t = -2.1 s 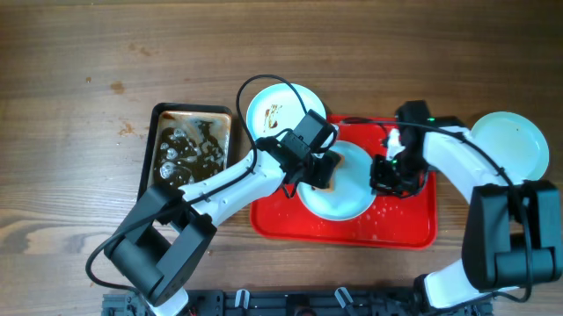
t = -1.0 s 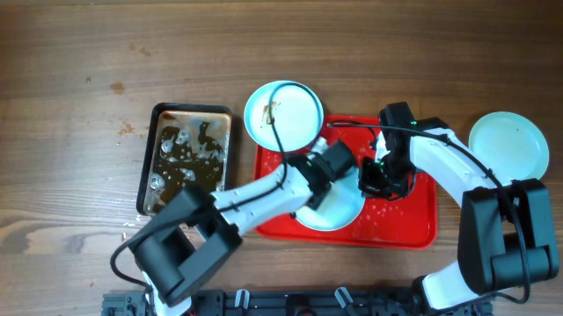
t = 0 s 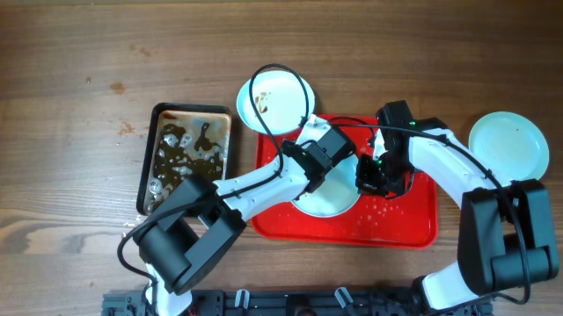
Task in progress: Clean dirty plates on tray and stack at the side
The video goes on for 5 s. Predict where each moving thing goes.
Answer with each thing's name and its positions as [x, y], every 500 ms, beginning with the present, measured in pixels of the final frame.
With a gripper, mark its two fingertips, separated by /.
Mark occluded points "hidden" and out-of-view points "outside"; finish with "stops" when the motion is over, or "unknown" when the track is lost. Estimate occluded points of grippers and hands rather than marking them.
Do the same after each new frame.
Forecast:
light blue plate: [324, 180] [326, 197] [329, 199] [327, 180] [324, 174] [323, 174] [321, 173] [324, 155] [340, 139] [366, 121] [378, 108]
orange and green sponge: [318, 167] [321, 190] [326, 211] [337, 184] [321, 160] [321, 160] [321, 160] [299, 158] [256, 155] [223, 170] [223, 171]
robot's left gripper: [294, 152]/[294, 152] [293, 191]/[293, 191] [326, 211]/[326, 211] [330, 183]/[330, 183] [312, 168]/[312, 168] [313, 170]/[313, 170] [314, 170]/[314, 170] [312, 167]/[312, 167] [251, 171]/[251, 171] [218, 161]/[218, 161] [212, 166]/[212, 166]
robot's right gripper: [361, 192]/[361, 192] [362, 194]/[362, 194] [365, 194]/[365, 194] [367, 176]/[367, 176] [352, 185]/[376, 193] [355, 180]/[368, 184] [358, 178]/[359, 179] [350, 176]/[350, 176] [368, 173]/[369, 173] [407, 134]/[407, 134] [431, 112]/[432, 112]

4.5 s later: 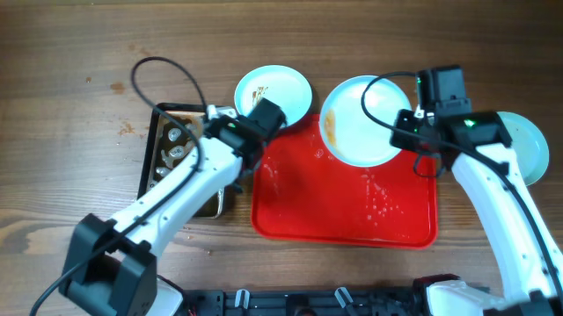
light blue plate: [366, 121] [378, 108] [391, 94] [370, 98] [340, 106] [459, 112] [497, 158] [504, 148] [508, 142] stops
orange and green sponge: [223, 170] [223, 171] [223, 173] [223, 174] [223, 175] [223, 176] [223, 176] [223, 176] [214, 174] [194, 169] [183, 168]
robot's left gripper: [218, 161]/[218, 161] [212, 166]/[212, 166] [215, 163]/[215, 163] [215, 165]/[215, 165] [215, 165]/[215, 165] [215, 166]/[215, 166] [215, 166]/[216, 166] [215, 167]/[215, 167] [215, 165]/[215, 165] [176, 158]/[176, 158] [174, 158]/[174, 158]
robot's right gripper: [407, 134]/[407, 134] [431, 112]/[432, 112] [432, 80]/[433, 80] [438, 60]/[438, 60] [383, 102]/[383, 102] [494, 147]/[495, 147] [508, 197]/[508, 198] [518, 185]/[518, 185] [504, 140]/[516, 179] [354, 102]/[390, 114] [286, 120]/[317, 139]

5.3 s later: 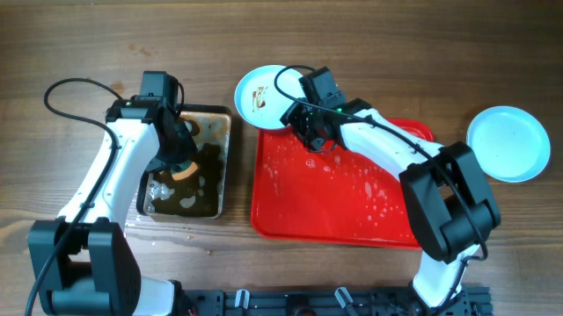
light blue plate with sauce stain: [273, 97] [273, 97] [267, 99] [298, 132] [317, 166] [314, 187] [311, 189] [308, 187] [307, 184] [300, 173] [301, 162]
orange and green sponge: [184, 169] [185, 169] [185, 169] [185, 168] [192, 170] [216, 169] [220, 172] [211, 156] [254, 158] [303, 186] [301, 185]
metal pan of dirty water: [186, 161] [186, 161] [186, 161] [185, 161] [185, 162] [191, 162] [198, 163] stops
robot's left gripper: [175, 159]/[175, 159] [176, 161]/[176, 161] [177, 160]/[177, 160] [177, 160]/[177, 160] [180, 155]/[180, 155] [217, 160]/[217, 160] [213, 171]/[213, 171] [202, 139]/[202, 139] [257, 160]/[258, 159] [312, 193]/[313, 193] [297, 192]/[297, 192]
robot's right gripper: [283, 119]/[298, 134] [284, 120]/[292, 130] [292, 127]/[292, 128] [326, 155]/[327, 155] [369, 177]/[369, 177] [353, 196]/[353, 196] [351, 196]/[351, 196] [347, 193]/[348, 193] [350, 190]/[351, 190] [337, 181]/[337, 181] [334, 181]/[334, 181]

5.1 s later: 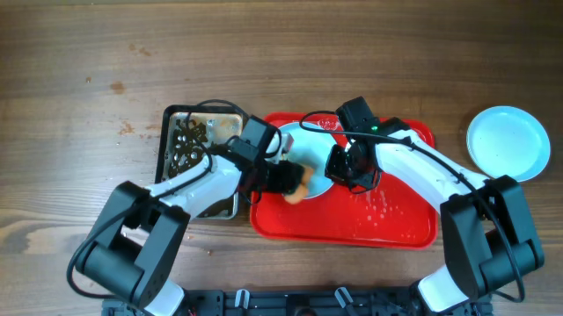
light blue plate with sauce stain: [302, 160] [302, 158] [299, 172] [300, 163] [297, 155] [288, 157] [292, 162] [291, 162] [296, 156] [297, 166] [296, 167]
orange and green sponge: [298, 183] [283, 152] [311, 182] [287, 153] [275, 146] [290, 170] [295, 174] [295, 174] [295, 161] [287, 149] [284, 167]
robot's left gripper: [292, 183]/[292, 183] [273, 152]/[273, 152] [308, 186]/[308, 186] [275, 156]/[275, 156] [267, 151]/[267, 151] [285, 169]/[285, 169] [288, 174]/[288, 174] [287, 173]/[287, 173] [287, 157]/[287, 157] [277, 136]/[277, 136] [284, 180]/[284, 180]
robot's right gripper: [334, 180]/[334, 181] [333, 184]/[334, 184] [337, 187]/[337, 187] [334, 186]/[335, 186] [336, 189]/[337, 189] [325, 172]/[353, 181] [314, 154]/[334, 162] [327, 170]/[327, 170] [329, 178]/[329, 178] stops

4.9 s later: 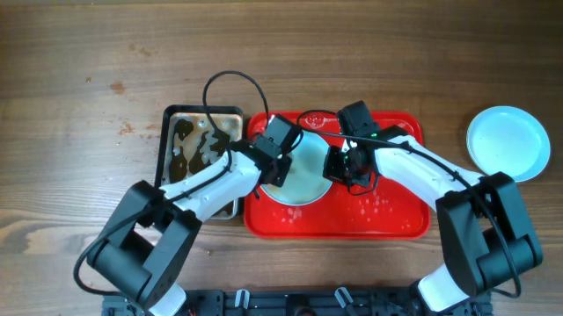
light blue plate with sauce stain: [296, 168] [297, 163] [295, 163] [292, 165] [339, 153] [302, 168] [296, 183] [336, 198] [334, 193] [326, 182] [328, 175]
orange and green sponge: [279, 167] [303, 170] [277, 162] [211, 167] [200, 176] stops
robot's left gripper: [268, 166]/[268, 166] [290, 166]/[290, 166] [262, 153]/[262, 153] [208, 145]/[208, 145] [186, 165]/[186, 165] stops
robot's right gripper: [331, 178]/[332, 178] [334, 178]/[335, 178] [331, 177]/[331, 177] [330, 172]/[330, 172] [382, 156]/[382, 156] [344, 202]/[345, 202] [335, 165]/[336, 165] [397, 198]/[397, 199] [377, 189]/[380, 191] [342, 184]/[363, 197] [345, 185]/[346, 186]

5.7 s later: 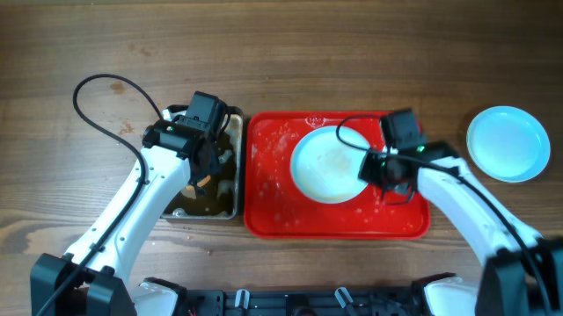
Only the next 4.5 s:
light blue plate: [508, 143] [508, 143] [508, 143] [508, 143] [508, 143] [508, 143] [508, 143] [508, 143] [504, 138] [501, 132]
light blue plate with sauce stain: [331, 164] [404, 126] [428, 75] [420, 66] [411, 71] [408, 102] [520, 143] [513, 136] [494, 130] [500, 131]
light blue plate: [508, 145] [508, 145] [508, 145] [508, 145] [508, 145] [508, 145] [508, 145] [507, 145] [503, 139] [500, 133]
robot's left gripper: [188, 168]/[188, 168] [190, 165]/[190, 165] [191, 165]/[191, 165] [191, 165]/[191, 165] [191, 165]/[191, 165] [191, 165]/[191, 165] [191, 165]/[191, 165] [191, 164]/[191, 164] [191, 164]/[191, 164] [193, 154]/[193, 154]
robot's right gripper: [372, 171]/[372, 172] [441, 129]/[442, 130] [458, 52]/[459, 51] [440, 41]/[440, 41] [420, 67]/[421, 67] [460, 110]/[460, 111] [544, 184]/[544, 184] [529, 160]/[530, 161] [537, 171]/[543, 188] [467, 105]/[495, 137]

